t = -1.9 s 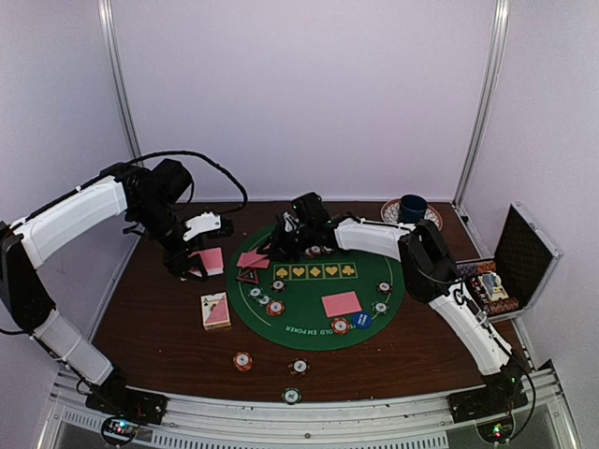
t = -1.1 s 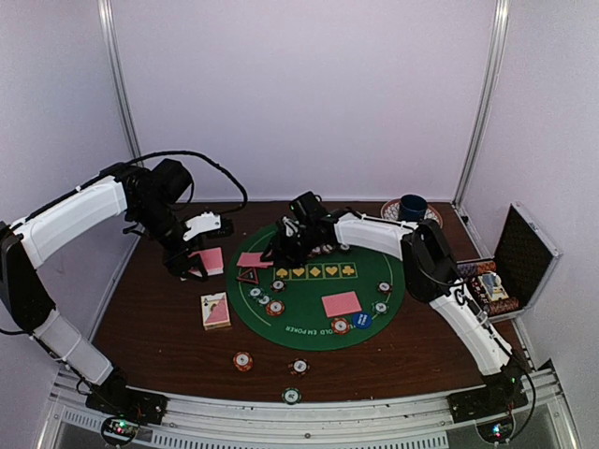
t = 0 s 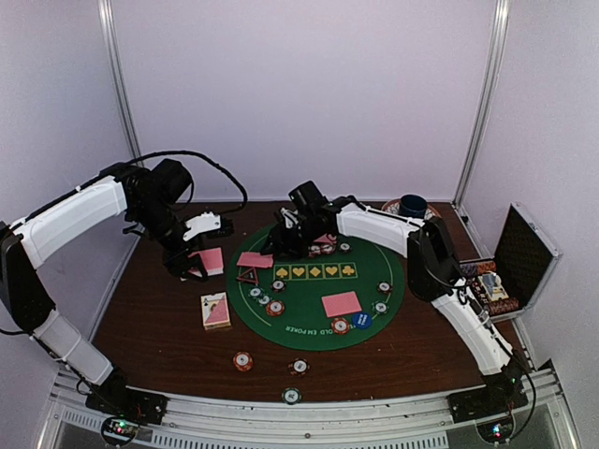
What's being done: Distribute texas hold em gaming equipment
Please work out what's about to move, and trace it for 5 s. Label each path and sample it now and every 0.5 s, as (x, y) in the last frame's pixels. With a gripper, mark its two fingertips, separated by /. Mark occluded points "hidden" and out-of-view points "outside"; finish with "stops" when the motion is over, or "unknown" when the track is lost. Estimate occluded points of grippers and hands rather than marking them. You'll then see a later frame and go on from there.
red-backed playing card: (206, 260) (206, 260) (206, 260) (206, 260) (207, 259) (208, 255) (209, 254) (209, 254) (212, 253) (218, 252) (220, 251)
robot's right gripper: (261, 254)/(273, 259) (257, 255)/(275, 261) (260, 233)/(286, 244) (238, 239)/(255, 259) (220, 249)/(234, 270) (204, 248)/(217, 269) (193, 254)/(205, 274) (201, 260)/(211, 275) (209, 258)/(218, 271) (217, 252)/(228, 267) (229, 247)/(235, 256)

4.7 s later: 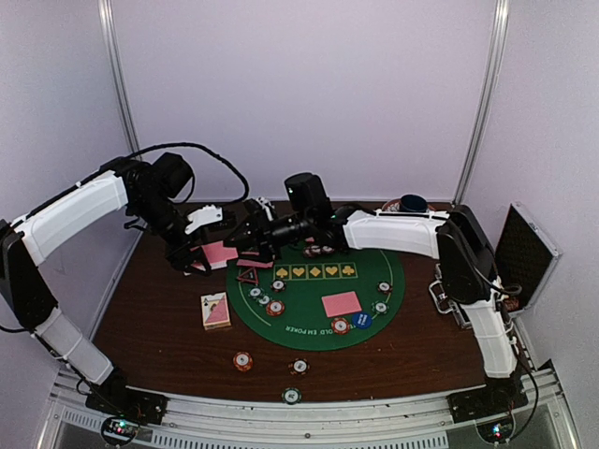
red-backed playing card: (220, 252) (220, 251) (221, 250) (247, 237) (298, 231) (321, 230) (321, 233) (320, 235) (320, 235) hidden hidden
robot's right gripper: (225, 245)/(232, 256) (230, 250)/(234, 257) (232, 250)/(232, 250) (262, 229)/(262, 229) (325, 210)/(325, 210) (332, 230)/(332, 230) (329, 221)/(343, 231) (329, 213)/(353, 227) (279, 223)/(301, 241) (240, 241)/(256, 262) (214, 245)/(228, 266)

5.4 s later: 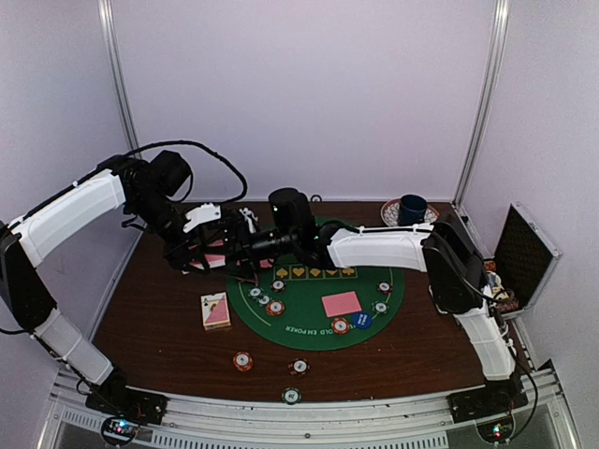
red-backed playing card: (208, 253) (211, 253) (216, 252) (219, 250) (219, 250) (229, 244) (287, 259) (330, 284) (344, 306) stops
robot's right gripper: (202, 249)/(214, 269) (207, 254)/(216, 268) (217, 251)/(224, 263) (230, 244)/(234, 253) (231, 245)/(232, 248) (242, 238)/(242, 238) (312, 242)/(312, 242) (347, 288)/(347, 288) (357, 299)/(365, 302) (333, 262)/(351, 271) (239, 248)/(253, 266)

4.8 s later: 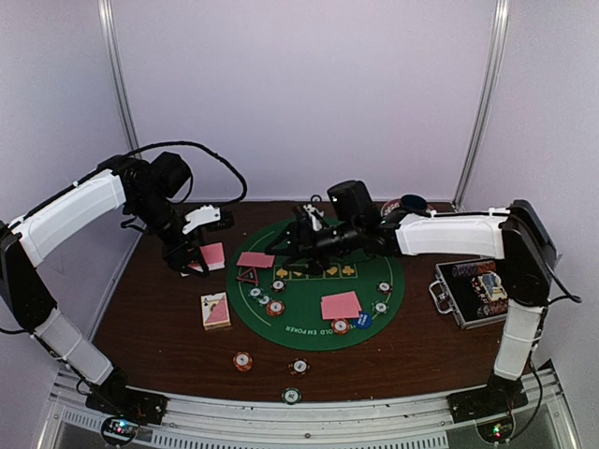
red-backed ace card: (207, 255) (207, 255) (207, 255) (208, 255) (216, 254) (218, 252) (220, 250) (259, 240) (302, 233) hidden hidden
robot's right gripper: (267, 250)/(283, 265) (219, 239)/(231, 259) (204, 250)/(214, 269) (202, 258)/(211, 275) (216, 256)/(221, 268) (227, 251)/(230, 258) (233, 249)/(233, 249) (271, 236)/(271, 236) (310, 235)/(310, 235) (303, 265)/(303, 265) (297, 272)/(297, 272)

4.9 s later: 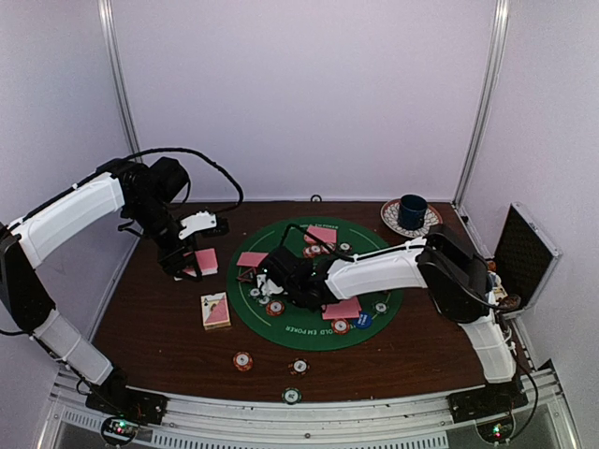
robot's right gripper: (297, 272)/(297, 272) (299, 290)/(299, 260) (299, 255)/(316, 222) (323, 221)/(349, 222) (302, 268)/(321, 274) (300, 274)/(317, 282) (294, 273)/(310, 282) (291, 270)/(311, 280) (240, 253)/(260, 271) (217, 248)/(232, 271) (196, 250)/(210, 273)

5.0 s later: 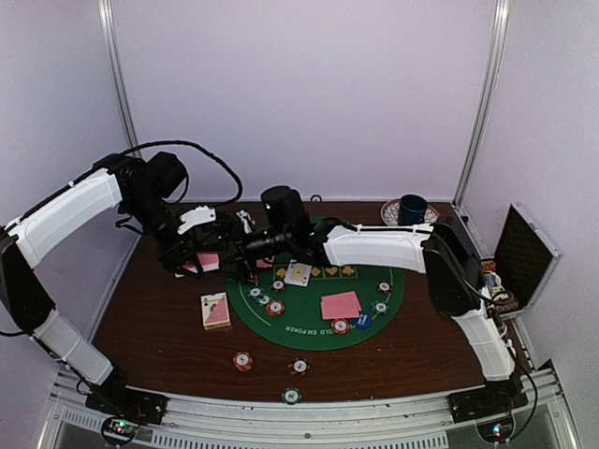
red-backed face card: (201, 256) (205, 256) (214, 255) (218, 254) (263, 238) (313, 239) hidden hidden hidden hidden (314, 274)
robot's right gripper: (196, 250)/(210, 273) (201, 258)/(212, 275) (214, 254)/(221, 266) (225, 252)/(225, 253) (263, 237)/(263, 237) (313, 228)/(313, 228) (313, 251)/(313, 251) (308, 264)/(309, 262) (308, 278)/(310, 269) (303, 285)/(315, 256) (297, 231)/(327, 229)

